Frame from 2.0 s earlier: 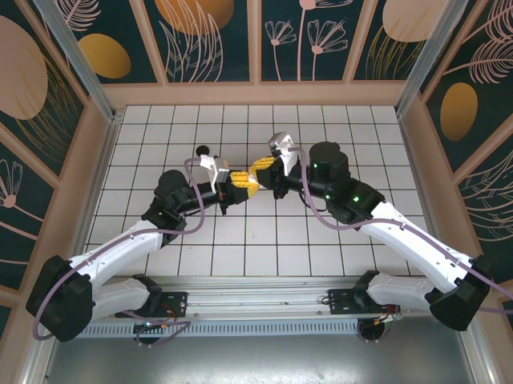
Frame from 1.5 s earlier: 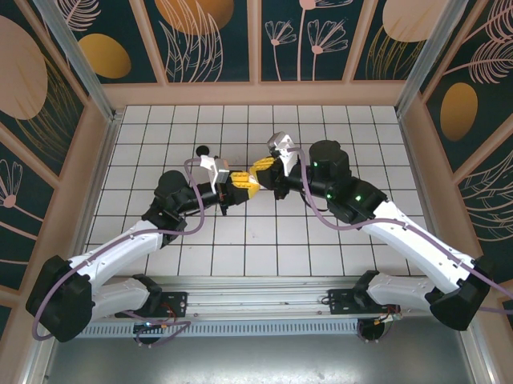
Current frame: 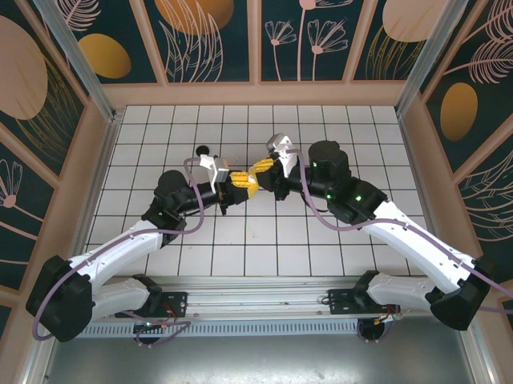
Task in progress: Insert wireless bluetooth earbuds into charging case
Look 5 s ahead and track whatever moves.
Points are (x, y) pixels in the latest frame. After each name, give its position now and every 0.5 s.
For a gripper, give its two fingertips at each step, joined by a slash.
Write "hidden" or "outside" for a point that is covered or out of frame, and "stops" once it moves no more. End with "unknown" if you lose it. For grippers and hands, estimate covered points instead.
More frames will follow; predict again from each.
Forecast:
robot's left gripper: (255, 179)/(256, 182) (254, 178)/(256, 181) (254, 177)/(256, 180) (253, 179)/(255, 183) (252, 179)/(254, 182) (251, 182)/(252, 186) (250, 182)/(251, 186) (248, 182)/(250, 186) stops

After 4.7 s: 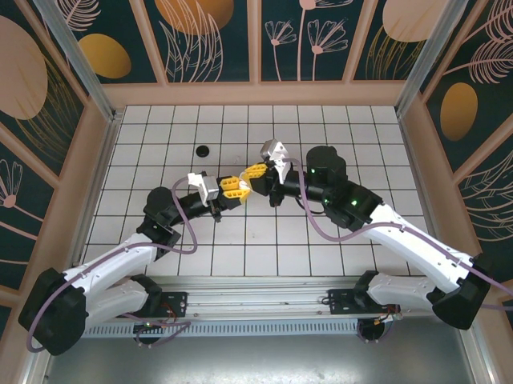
white wireless earbud: (245, 184) (244, 184) (242, 185) (242, 185) (243, 184) (243, 184) (244, 183) (252, 177) (255, 175) (240, 182) (240, 185)
robot's right gripper: (245, 175)/(246, 173) (254, 170)/(254, 169) (242, 178)/(242, 176) (243, 176)/(243, 175) (244, 173)/(245, 172) (244, 175)/(244, 174) (245, 175)/(246, 175) (252, 172)/(252, 171) (262, 165)/(263, 163) (239, 178)/(239, 177) (243, 176)/(243, 176)

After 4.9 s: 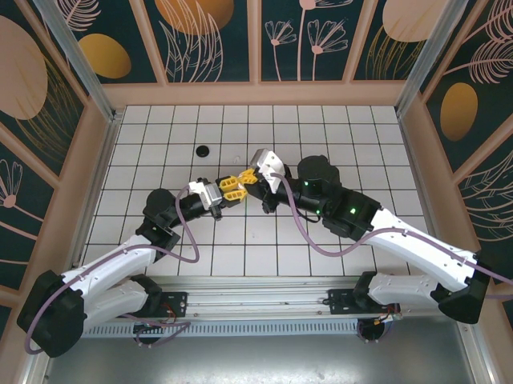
white earbud charging case: (244, 181) (243, 178) (243, 177) (242, 176) (242, 175) (242, 175) (241, 174) (241, 172) (233, 170) (218, 171) (216, 174)
white wireless earbud: (240, 185) (240, 183) (239, 182) (239, 181) (239, 180) (239, 179) (239, 178) hidden (231, 173) (216, 173) (214, 176)
robot's left gripper: (244, 182)/(246, 186) (243, 179)/(245, 184) (242, 177)/(244, 182) (242, 177)/(244, 181) (241, 177)/(243, 181) (240, 176)/(243, 180) (240, 175)/(243, 179) (241, 175)/(244, 179) (231, 174)/(234, 178) (213, 176)/(216, 179) (211, 180)/(214, 182)
robot's right gripper: (242, 176)/(242, 176) (243, 179)/(243, 179) (245, 175)/(245, 175) (242, 173)/(242, 173) (243, 172)/(243, 172) (243, 173)/(243, 173) (240, 179)/(247, 171) (239, 158)/(252, 145) (277, 120)/(290, 120) (244, 131)/(253, 133) (236, 149)/(245, 151)

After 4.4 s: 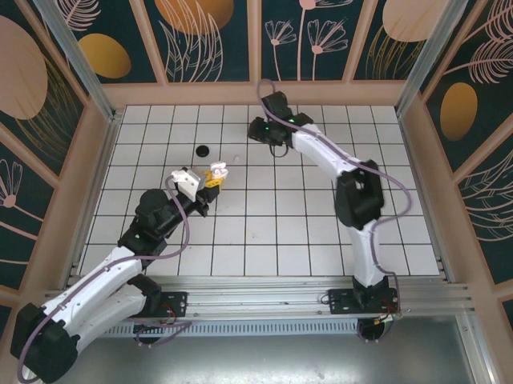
white earbud charging case: (219, 170) (216, 173) (214, 176) (214, 176) (217, 177) (221, 179) (234, 177) (240, 166) (238, 163) stops
white wireless earbud: (216, 173) (214, 176) (212, 178) (212, 178) (214, 179) (218, 181) (230, 179) (237, 168) (236, 166) stops
robot's left gripper: (214, 175)/(218, 177) (211, 180)/(214, 182) (210, 180)/(214, 182) (210, 180)/(213, 182) (210, 180)/(213, 183) (217, 183)/(220, 186) (231, 180)/(234, 183) (237, 169)/(240, 172) (236, 164)/(239, 167) stops
robot's right gripper: (252, 132)/(261, 134) (237, 150)/(246, 151) (233, 153)/(241, 154) (234, 156)/(240, 156) (239, 159)/(242, 159) (259, 165)/(262, 165) (268, 144)/(272, 144) (264, 143)/(267, 143) (257, 146)/(259, 146) (248, 150)/(250, 150) (244, 153)/(246, 153)

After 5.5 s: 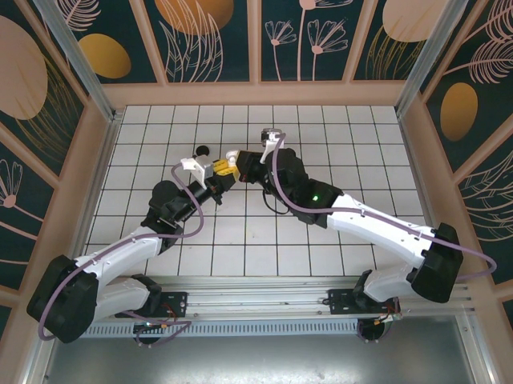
white earbud charging case: (233, 159) (235, 160) (236, 160) (237, 160) (243, 164) (250, 169) (253, 169) (257, 168) (259, 167) (257, 168) (232, 182)
white wireless earbud: (232, 162) (232, 162) hidden hidden (239, 167) (246, 170) (248, 170) hidden hidden hidden hidden
robot's left gripper: (234, 163)/(237, 165) (234, 164)/(237, 166) (234, 163)/(237, 165) (235, 163)/(238, 166) (240, 168)/(243, 172) (248, 171)/(250, 175) (252, 168)/(254, 171) (254, 168)/(256, 171) (258, 171)/(259, 174) (256, 162)/(258, 165) (230, 184)/(233, 183)
robot's right gripper: (240, 153)/(241, 152) (240, 156)/(242, 156) (237, 161)/(245, 160) (246, 144)/(258, 145) (252, 140)/(257, 140) (250, 150)/(253, 150) (245, 165)/(247, 164) (265, 152)/(271, 149) (261, 160)/(263, 160) (275, 161)/(286, 158) (309, 167)/(323, 170)

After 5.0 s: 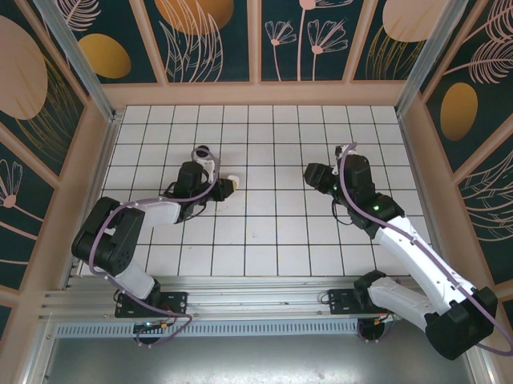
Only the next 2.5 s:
white earbud charging case: (232, 182) (207, 180) hidden (204, 179) stops
robot's left gripper: (229, 185)/(231, 184) (205, 183)/(208, 182) (177, 162)/(202, 157) (144, 178)/(173, 174) (137, 183)/(166, 177) (136, 176)/(164, 170)
robot's right gripper: (309, 168)/(324, 171) (314, 173)/(329, 177) (339, 173)/(368, 180) (355, 175)/(383, 181) (351, 175)/(379, 179) (350, 173)/(378, 177)

